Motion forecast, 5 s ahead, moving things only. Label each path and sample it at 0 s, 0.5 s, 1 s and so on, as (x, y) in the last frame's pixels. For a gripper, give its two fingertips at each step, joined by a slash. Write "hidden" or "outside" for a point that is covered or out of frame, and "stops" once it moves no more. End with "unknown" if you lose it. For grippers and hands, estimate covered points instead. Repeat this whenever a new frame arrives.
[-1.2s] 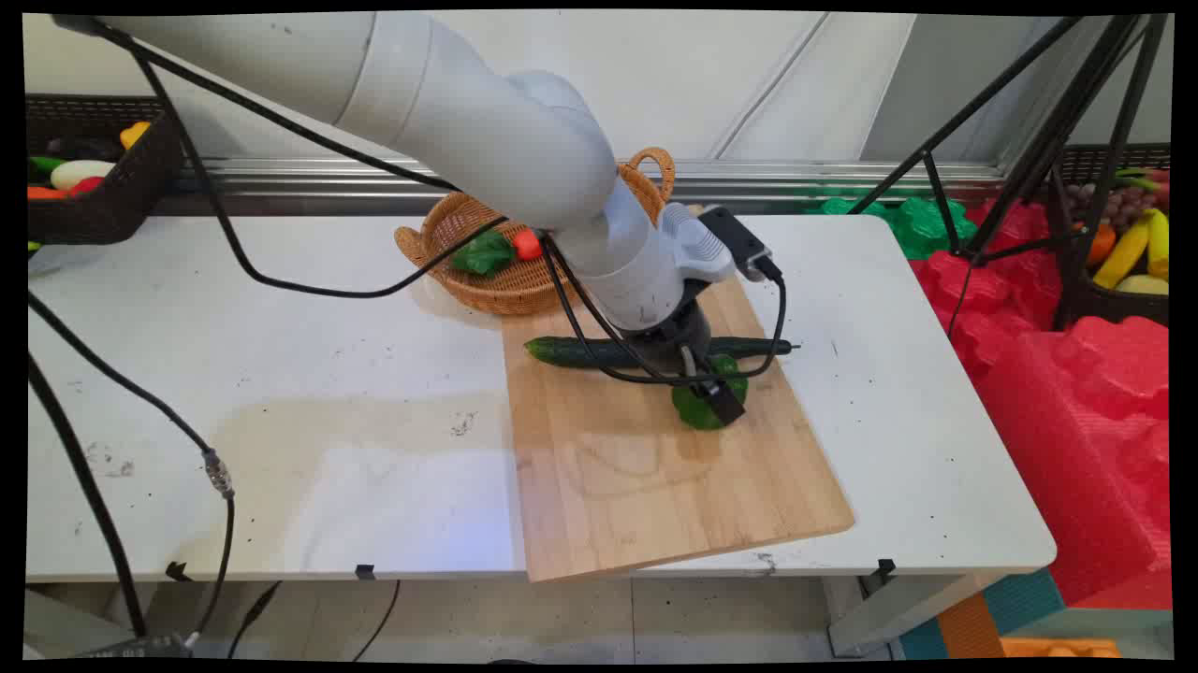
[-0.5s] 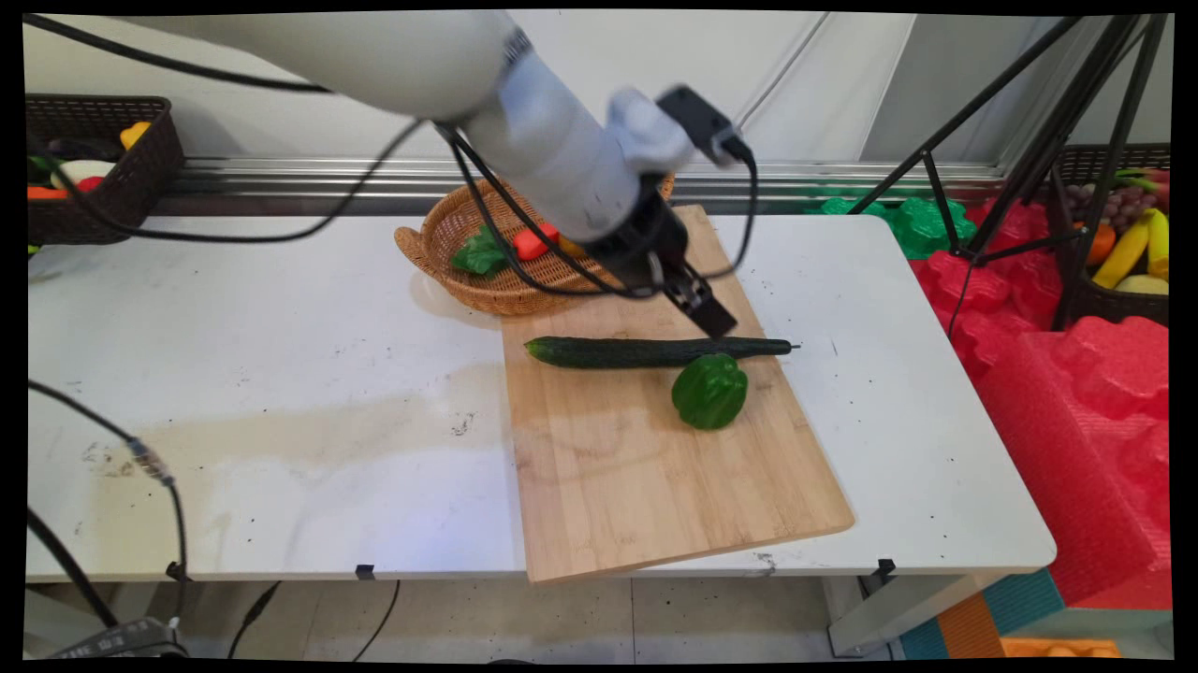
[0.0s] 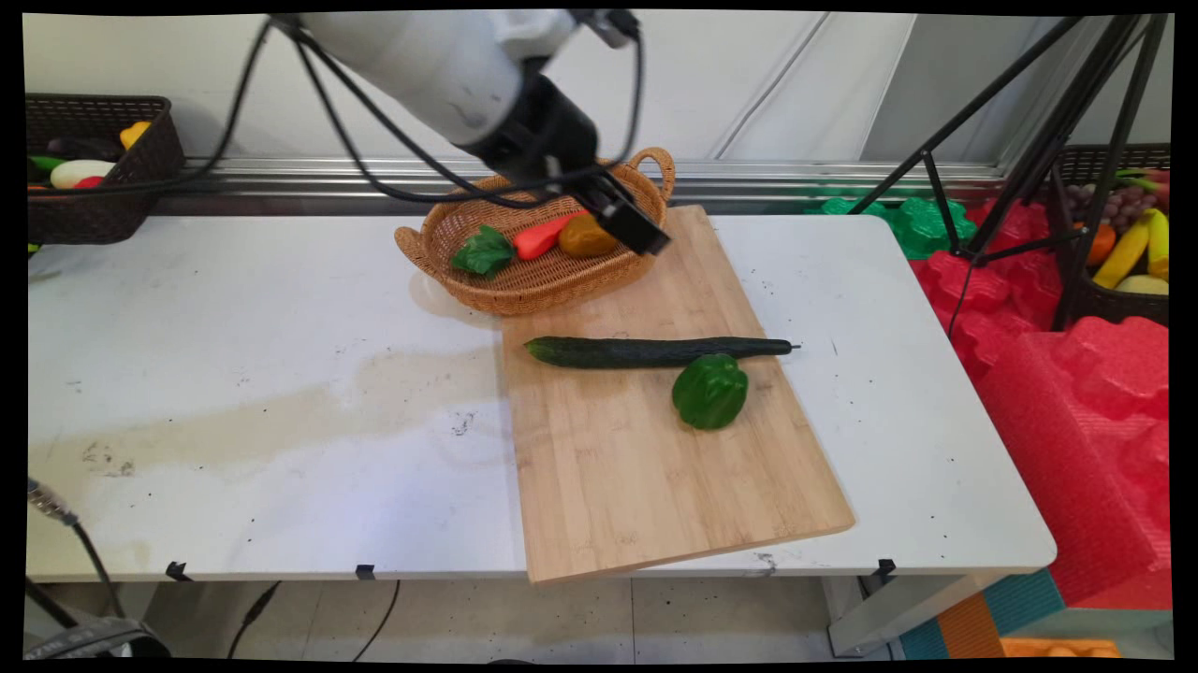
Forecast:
black robot gripper: (659, 250)/(650, 222) (584, 231)/(589, 211) (510, 211)/(529, 200) (469, 192)/(495, 186) (495, 173)/(514, 167) (521, 155)/(532, 147) (535, 176)/(543, 166) (558, 207)/(560, 194) (581, 233)/(574, 210) (599, 247)/(583, 216) (605, 245)/(588, 212)

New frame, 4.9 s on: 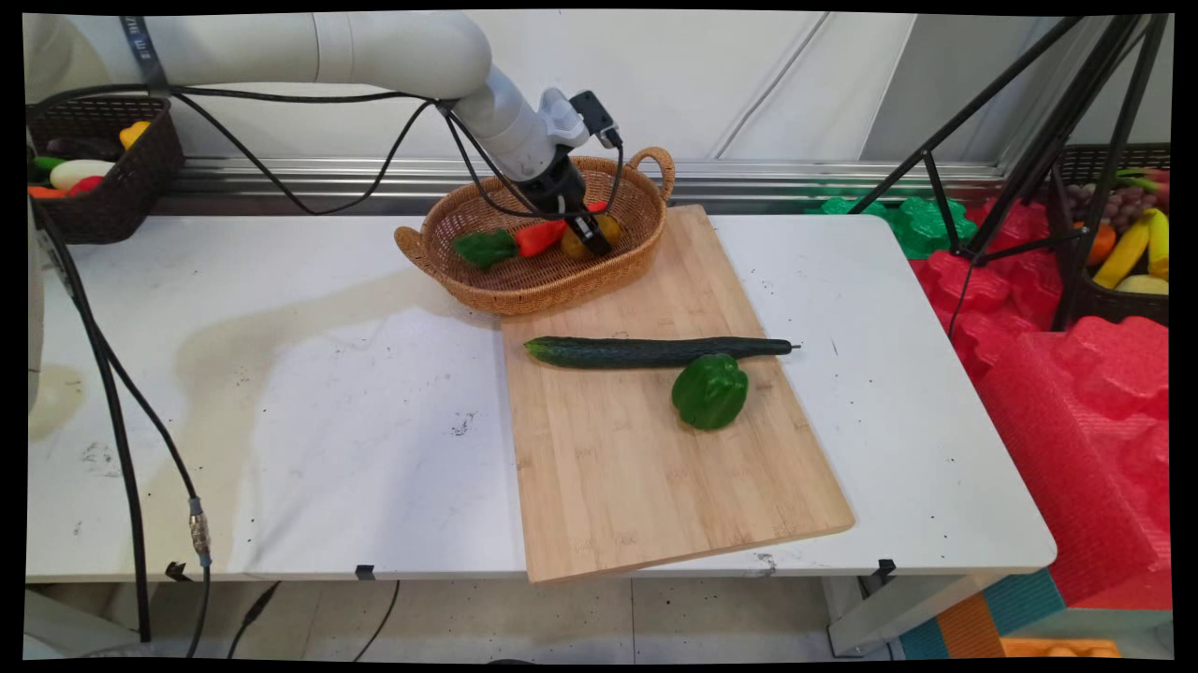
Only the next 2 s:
brown potato: (592, 236) (599, 209) (621, 216) (645, 225) (668, 234)
black robot gripper: (603, 252)/(586, 219) (611, 224)/(595, 194) (636, 231)/(619, 201) (661, 240)/(645, 210) (687, 249)/(670, 219)

